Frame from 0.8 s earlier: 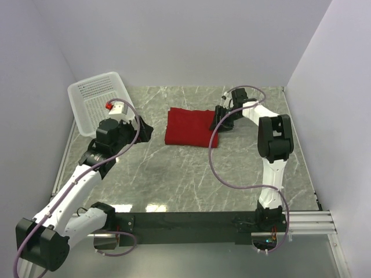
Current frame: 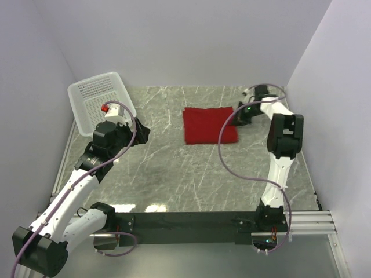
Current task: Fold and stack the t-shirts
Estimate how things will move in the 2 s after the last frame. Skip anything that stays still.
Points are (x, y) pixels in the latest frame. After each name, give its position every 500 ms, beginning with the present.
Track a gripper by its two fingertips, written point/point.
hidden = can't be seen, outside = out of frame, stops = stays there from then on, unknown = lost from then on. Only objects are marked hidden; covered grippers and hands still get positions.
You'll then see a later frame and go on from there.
folded red t-shirt: (210, 125) (237, 122) (254, 120) stops
robot's left gripper: (131, 131)/(149, 129) (134, 132)/(151, 131) (134, 132)/(152, 132) (121, 122)/(141, 119) (110, 126)/(130, 120)
robot's right gripper: (231, 126)/(231, 126) (271, 123)/(271, 123) (276, 119)/(286, 119) (252, 110)/(263, 106) (281, 97)/(304, 100)

